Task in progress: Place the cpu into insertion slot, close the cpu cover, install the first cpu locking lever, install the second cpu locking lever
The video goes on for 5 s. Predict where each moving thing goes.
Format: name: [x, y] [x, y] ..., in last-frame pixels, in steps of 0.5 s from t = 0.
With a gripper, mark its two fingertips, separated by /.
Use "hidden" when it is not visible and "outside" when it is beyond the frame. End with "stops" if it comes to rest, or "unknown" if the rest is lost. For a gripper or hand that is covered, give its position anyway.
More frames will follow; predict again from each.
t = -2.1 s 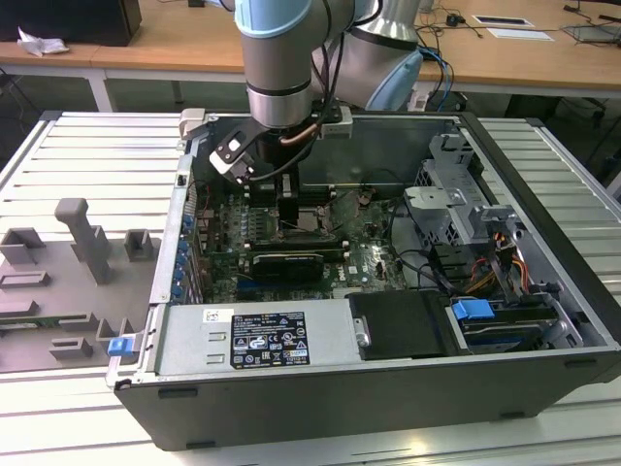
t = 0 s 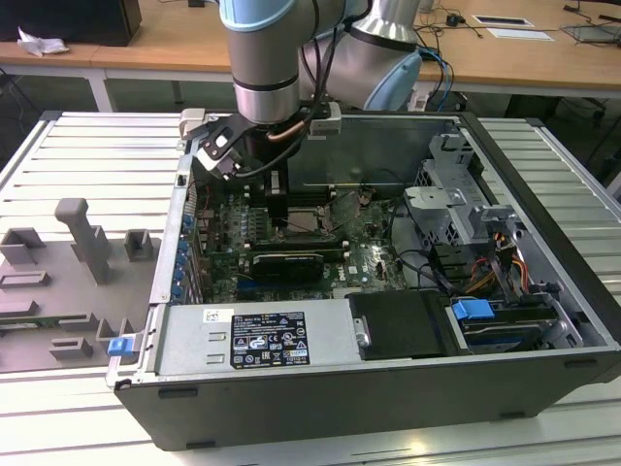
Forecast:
gripper: [281, 228]/[280, 204] [279, 228]/[278, 204] [276, 228]/[276, 205] [274, 228]/[274, 205] [274, 228]/[273, 205] [274, 227]/[273, 205] [274, 224]/[273, 208] [274, 217]/[274, 215] [280, 216]/[280, 216] [288, 218]/[288, 218] [296, 219]/[295, 218]

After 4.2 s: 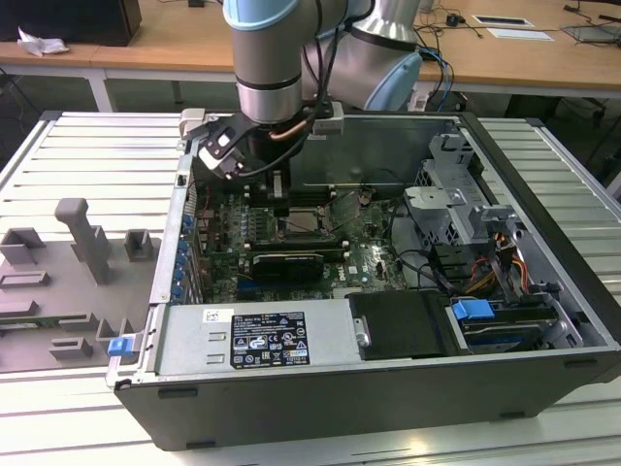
gripper: [283, 217]/[283, 217] [293, 218]/[293, 218] [297, 223]/[297, 217] [301, 230]/[299, 215] [302, 233]/[300, 215] stops

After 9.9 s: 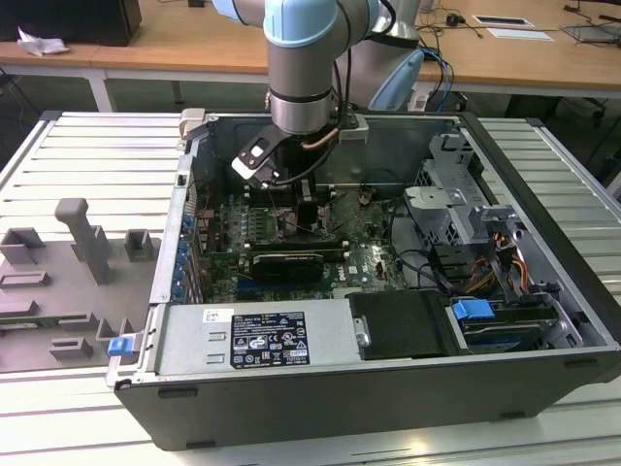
gripper: [304, 235]/[300, 213] [304, 232]/[300, 212] [303, 227]/[302, 219] [303, 222]/[302, 222] stops

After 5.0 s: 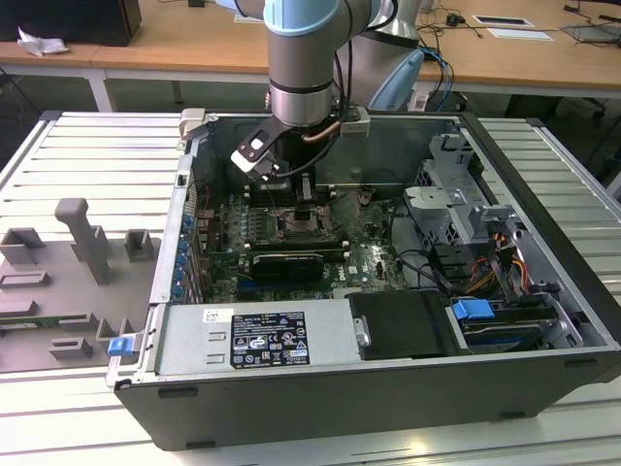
gripper: [303, 220]/[303, 220] [303, 220]/[303, 220] [303, 220]/[303, 220] [303, 219]/[303, 219] [303, 218]/[303, 218] [303, 216]/[303, 215] [303, 214]/[303, 214] [303, 213]/[303, 213] [304, 210]/[304, 210] [304, 206]/[304, 206] [308, 206]/[308, 206]

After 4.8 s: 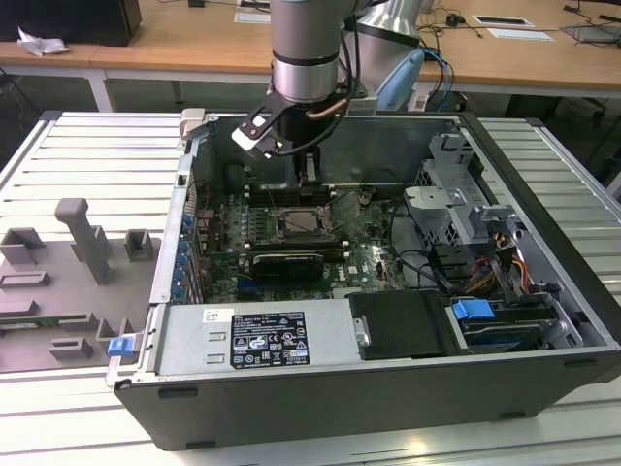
gripper: [305, 207]/[304, 206] [313, 205]/[313, 205] [314, 204]/[314, 204] [317, 204]/[317, 204] [319, 204]/[319, 203] [320, 199]/[320, 199] [323, 199]/[323, 199] [328, 199]/[328, 199] [336, 199]/[336, 199] [342, 199]/[342, 198] [345, 199]/[345, 198]

